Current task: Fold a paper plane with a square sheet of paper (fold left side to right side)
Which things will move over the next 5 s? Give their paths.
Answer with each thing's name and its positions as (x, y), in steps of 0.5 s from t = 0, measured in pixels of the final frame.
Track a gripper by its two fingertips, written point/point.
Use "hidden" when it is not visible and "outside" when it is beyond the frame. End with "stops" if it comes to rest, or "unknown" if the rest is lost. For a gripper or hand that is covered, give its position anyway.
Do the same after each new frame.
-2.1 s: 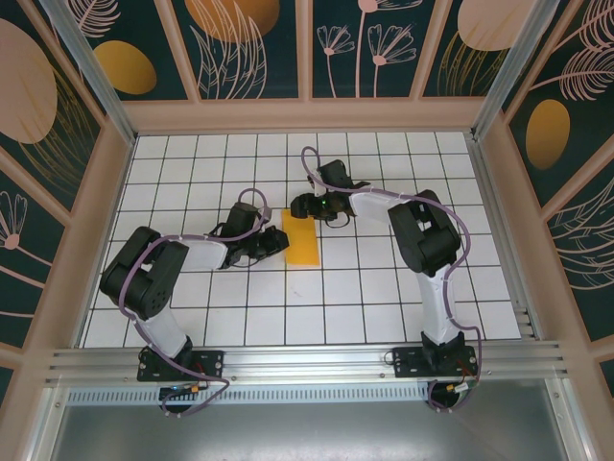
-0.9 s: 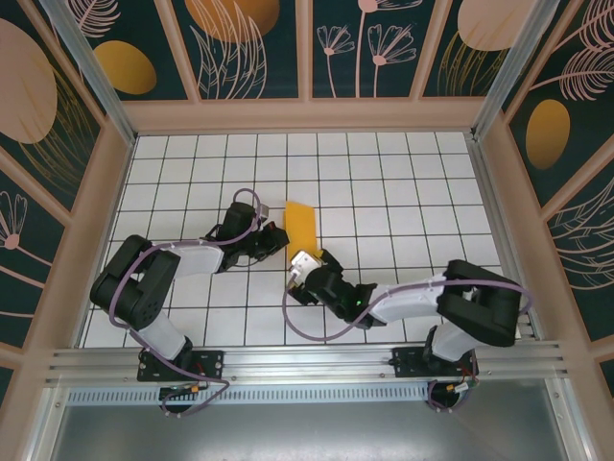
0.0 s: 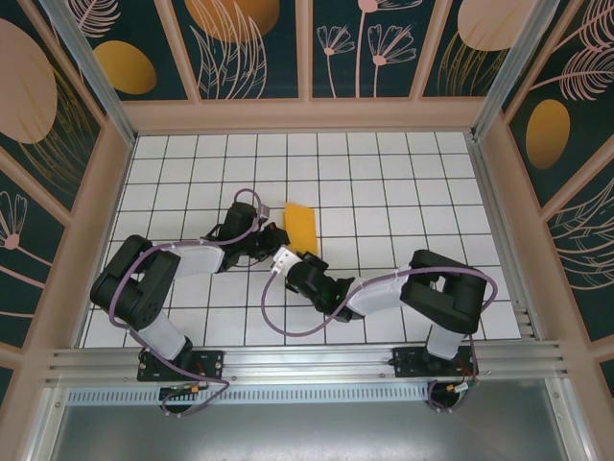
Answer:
robot's left gripper: (290, 241)/(291, 241) (272, 240)/(288, 233) (290, 210)/(300, 206) (298, 217)/(305, 214) (297, 220)/(304, 218) (297, 221)/(304, 219) (297, 221)/(304, 219) (297, 221)/(304, 219) (297, 221)/(304, 219) (297, 221)/(304, 219) (296, 216)/(306, 213)
robot's right gripper: (294, 256)/(295, 256) (297, 255)/(297, 254) (296, 256)/(297, 256) (295, 256)/(295, 256) (298, 249)/(299, 249) (309, 242)/(310, 242) stops

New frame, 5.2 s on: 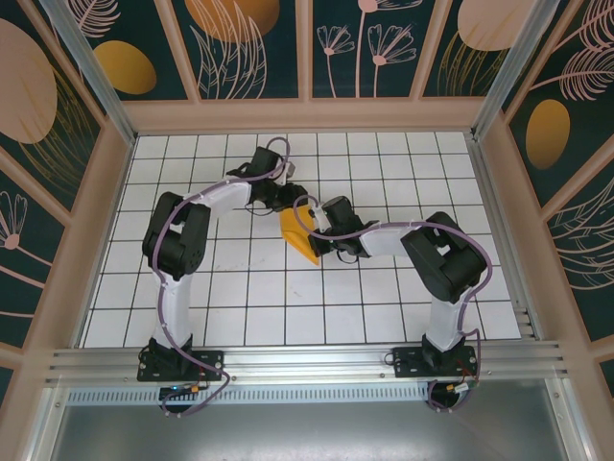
robot's left gripper: (295, 205)/(305, 202) (290, 227)/(295, 225) (298, 236)/(302, 235) (295, 241)/(299, 239) stops
robot's right gripper: (312, 241)/(312, 241) (311, 241)/(312, 241) (311, 240)/(311, 240) (310, 240)/(310, 239) (312, 235)/(320, 232) (300, 251)/(309, 248) (300, 259)/(309, 256) (303, 260)/(310, 258) (314, 261)/(314, 261) (319, 261)/(319, 261) (313, 259)/(313, 259)

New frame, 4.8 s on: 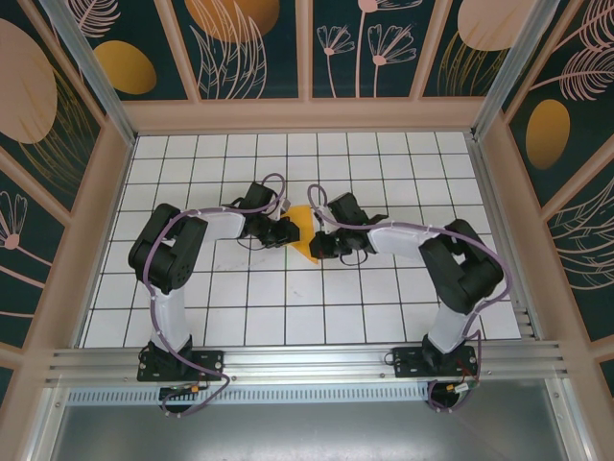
robot's left gripper: (295, 241)/(299, 239) (291, 236)/(298, 234) (300, 249)/(304, 248) (305, 251)/(308, 250) (303, 253)/(306, 252) (290, 236)/(293, 235) (272, 226)/(280, 224) (267, 234)/(278, 229) (281, 242)/(292, 236) (291, 233)/(298, 229) (293, 231)/(296, 229)
robot's right gripper: (311, 252)/(312, 252) (313, 260)/(314, 259) (313, 259)/(314, 259) (313, 259)/(314, 259) (313, 260)/(314, 259) (314, 260)/(314, 260) (313, 259)/(314, 259) (312, 236)/(325, 234) (318, 236)/(329, 234) (320, 235)/(331, 233) (309, 234)/(327, 227)

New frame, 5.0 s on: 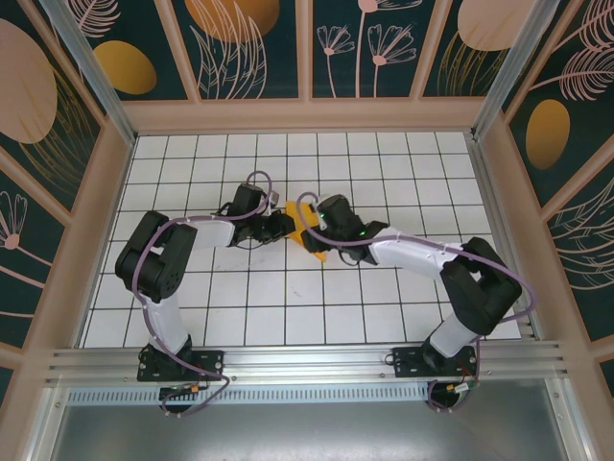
robot's left gripper: (293, 231)/(296, 229) (295, 225)/(298, 223) (295, 225)/(298, 223) (290, 223)/(300, 218) (280, 211)/(293, 205) (286, 236)/(295, 231) (293, 234)/(301, 229) stops
robot's right gripper: (308, 235)/(326, 228) (305, 250)/(323, 241) (309, 250)/(320, 245) (312, 249)/(317, 246) (311, 249)/(315, 247) (311, 249)/(315, 247) (311, 249)/(315, 247) (311, 251)/(320, 247) (313, 255)/(319, 252) (314, 254)/(317, 253) (313, 256)/(314, 256)

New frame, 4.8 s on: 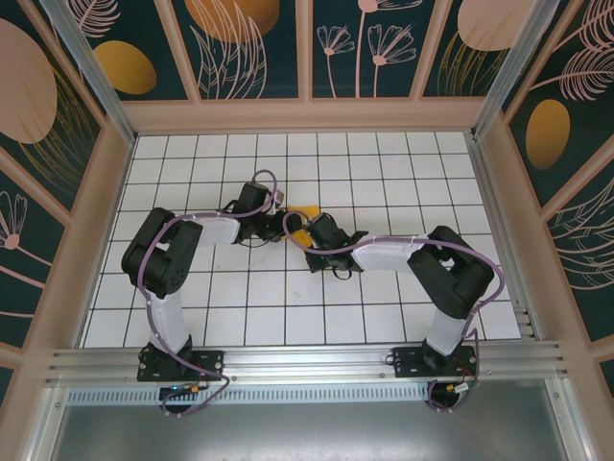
robot's right gripper: (313, 255)/(315, 255) (313, 256)/(315, 256) (316, 256)/(317, 256) (319, 256)/(320, 256) (320, 256)/(321, 256) (321, 256)/(322, 256) (318, 257)/(323, 256) (317, 238)/(325, 238) (313, 249)/(324, 248) (311, 243)/(319, 242) (312, 243)/(315, 243)

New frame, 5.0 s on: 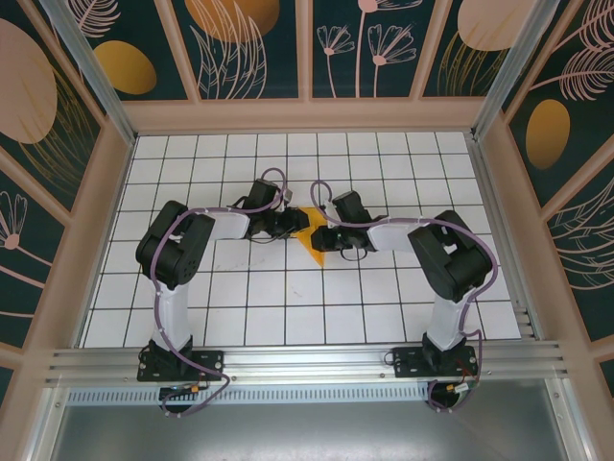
robot's right gripper: (312, 243)/(315, 243) (313, 244)/(315, 244) (314, 244)/(317, 244) (313, 243)/(317, 243) (315, 240)/(324, 241) (311, 240)/(317, 240) (307, 239)/(316, 239) (321, 227)/(329, 229) (318, 226)/(324, 228) (319, 227)/(319, 227) (325, 230)/(326, 230)

